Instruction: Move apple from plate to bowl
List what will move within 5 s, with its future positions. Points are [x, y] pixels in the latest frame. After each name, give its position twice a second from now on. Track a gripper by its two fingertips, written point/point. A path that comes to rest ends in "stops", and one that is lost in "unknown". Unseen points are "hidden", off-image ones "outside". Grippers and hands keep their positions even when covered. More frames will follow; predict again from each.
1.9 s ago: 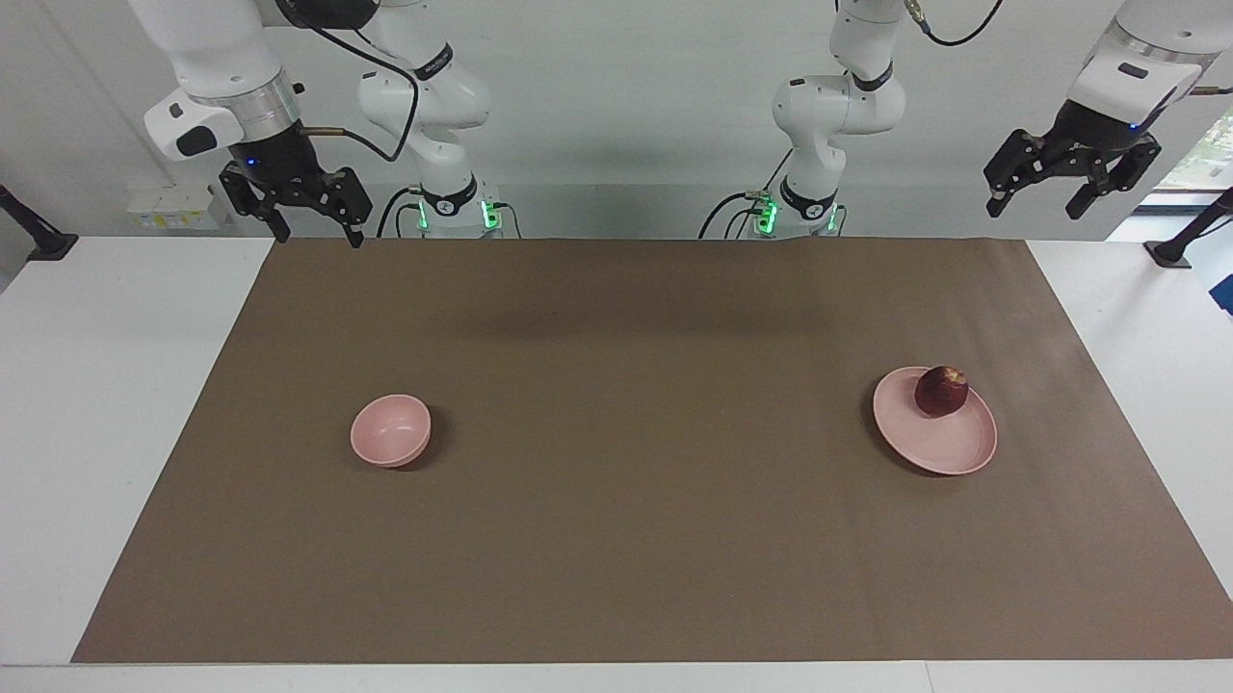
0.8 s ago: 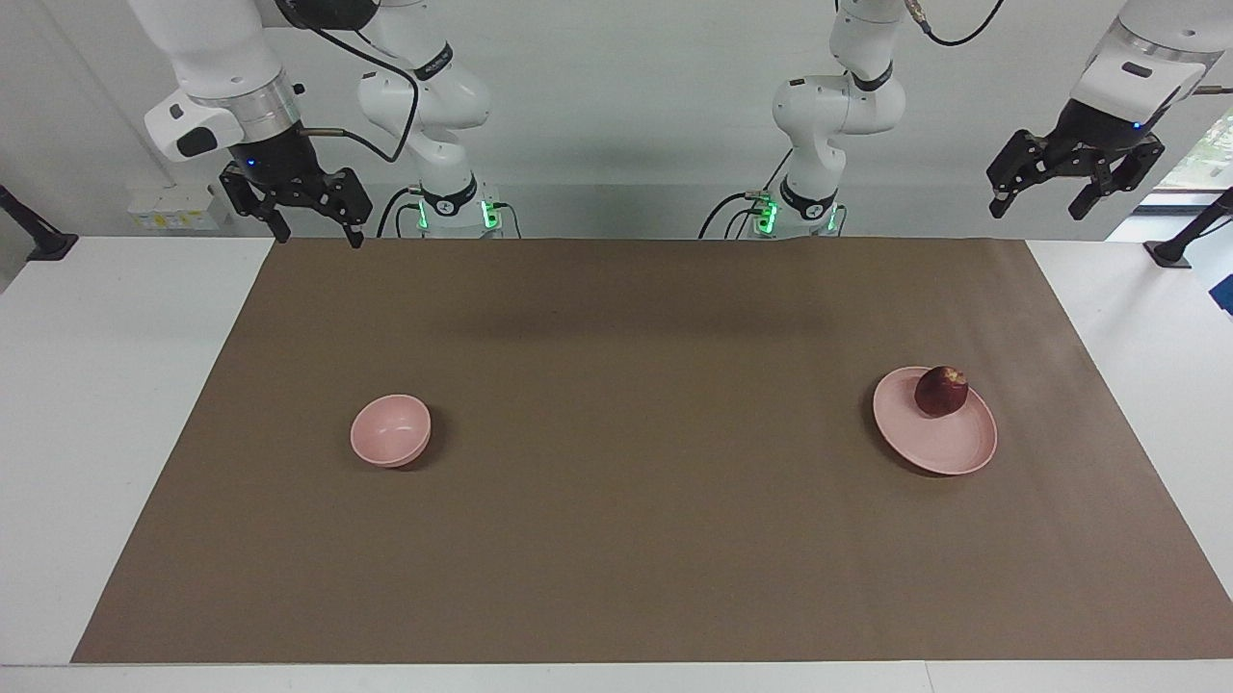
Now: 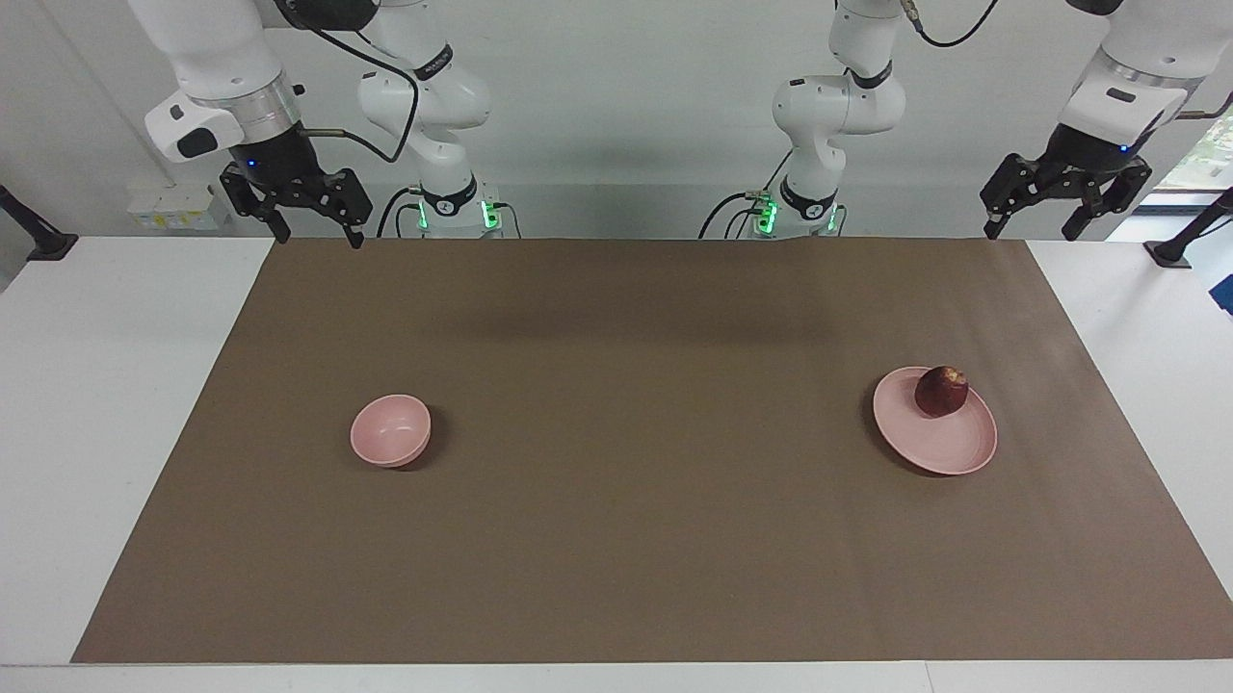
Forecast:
dark red apple: [940, 391] [940, 391] [940, 391] [940, 391] [940, 391] [940, 391] [943, 392] [950, 396] [919, 398] [828, 392] [773, 374]
robot's left gripper: [993, 237]/[1065, 237] [987, 289]/[1055, 290] [983, 332]/[1046, 335] [966, 366]/[1025, 368] [944, 384]/[999, 385] [931, 387]/[983, 388] [927, 394]/[978, 396] [940, 401]/[978, 402] [909, 400]/[945, 404] [821, 393]/[849, 402] [766, 373]/[789, 388]
robot's right gripper: [288, 238]/[356, 243] [288, 238]/[356, 243] [286, 238]/[354, 243] [286, 238]/[354, 242] [297, 233]/[366, 236] [364, 246]/[428, 241] [422, 251]/[483, 241] [479, 258]/[535, 247] [548, 261]/[596, 251] [603, 273]/[636, 268] [643, 276]/[661, 290]

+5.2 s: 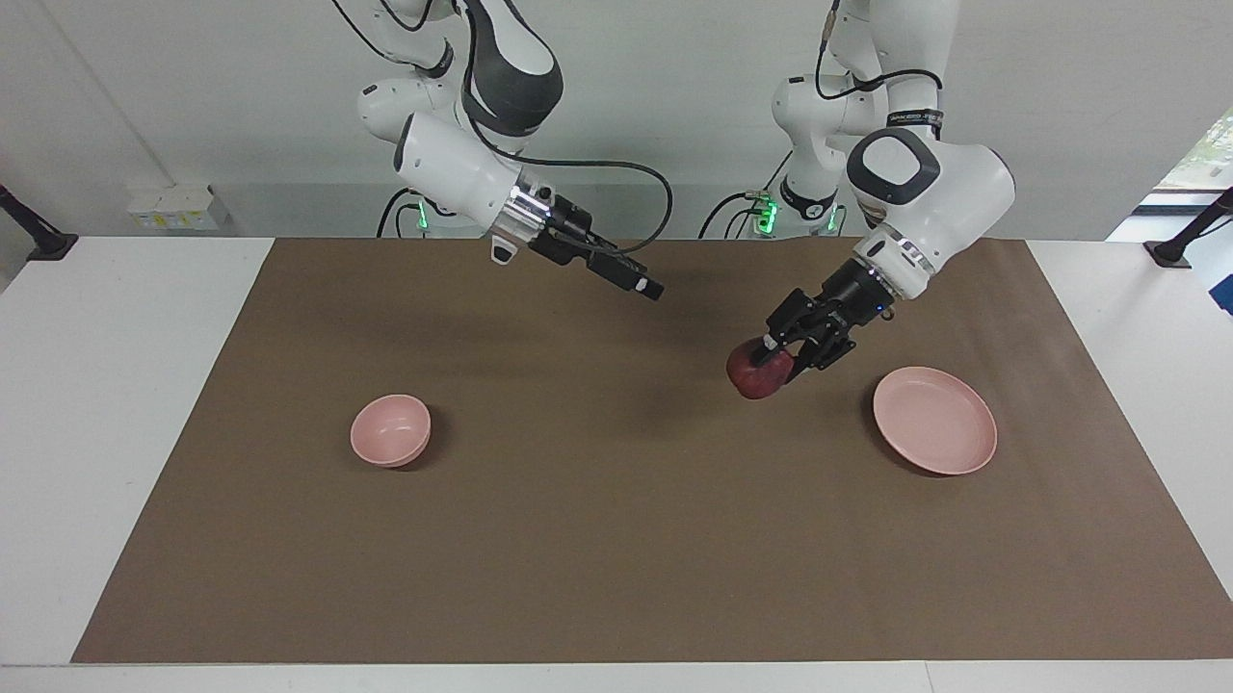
dark red apple: [759, 368] [693, 311] [680, 304] [678, 301] [677, 300] [678, 300] [678, 300] [678, 301] [670, 308] [626, 332] [551, 364]
robot's left gripper: [754, 360]/[777, 378] [690, 299]/[714, 327] [675, 289]/[700, 319] [674, 288]/[698, 318] [670, 286]/[694, 316] [669, 287]/[694, 316] [670, 287]/[695, 317] [670, 286]/[696, 317] [672, 277]/[706, 318] [712, 299]/[752, 337] [780, 327]/[834, 353]
robot's right gripper: [644, 275]/[659, 294] [641, 292]/[652, 317] [634, 289]/[644, 316] [650, 281]/[663, 307] [660, 281]/[674, 308] [660, 290]/[674, 317] [665, 294]/[677, 317] [666, 295]/[678, 317] [661, 300]/[674, 322] [613, 328]/[633, 346] [539, 361]/[572, 376]

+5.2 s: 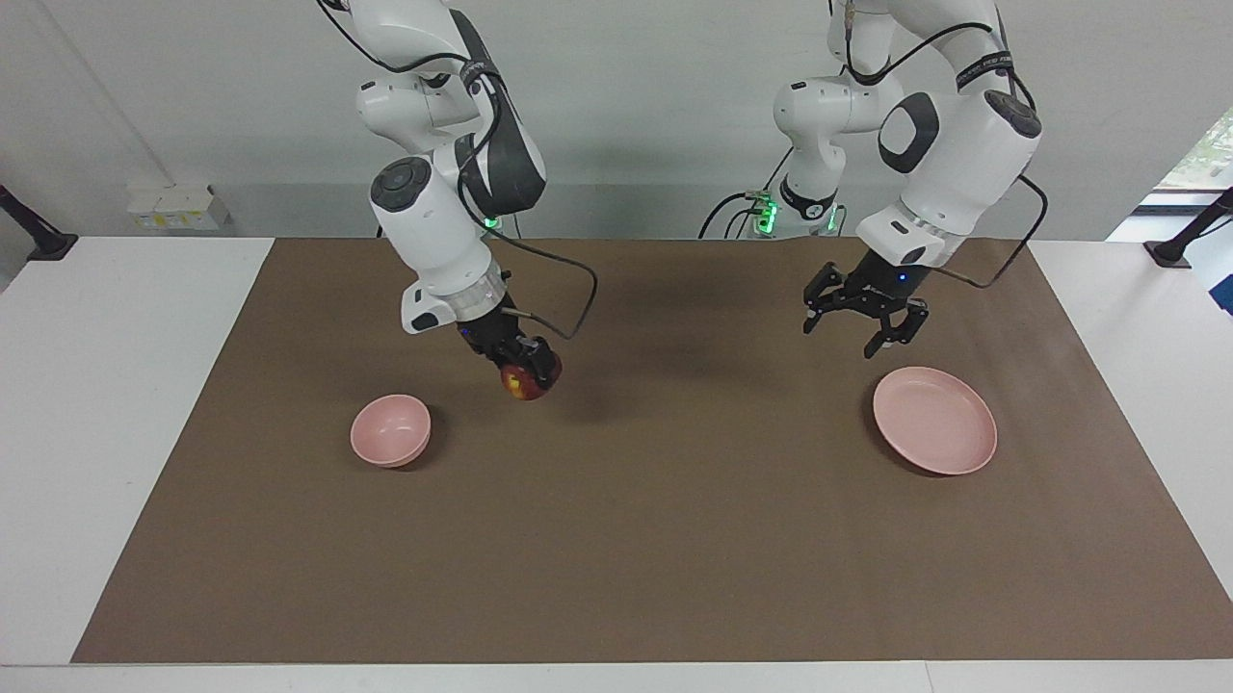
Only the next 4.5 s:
dark red apple: [528, 373] [416, 392] [379, 405] [382, 420] [386, 428] stops
robot's left gripper: [808, 332]/[864, 355] [893, 341]/[954, 351] [927, 336]/[989, 341] [942, 324]/[1007, 330] [970, 267]/[1041, 274] [972, 217]/[1046, 224] [975, 213]/[1048, 220] stops
robot's right gripper: [509, 371]/[544, 384] [393, 392]/[437, 399] [356, 409]/[399, 415] [361, 416]/[404, 422] [366, 424]/[408, 429] [354, 424]/[408, 431] [331, 354]/[392, 359] [305, 258]/[373, 263] [296, 233]/[366, 236] [280, 241]/[350, 242]

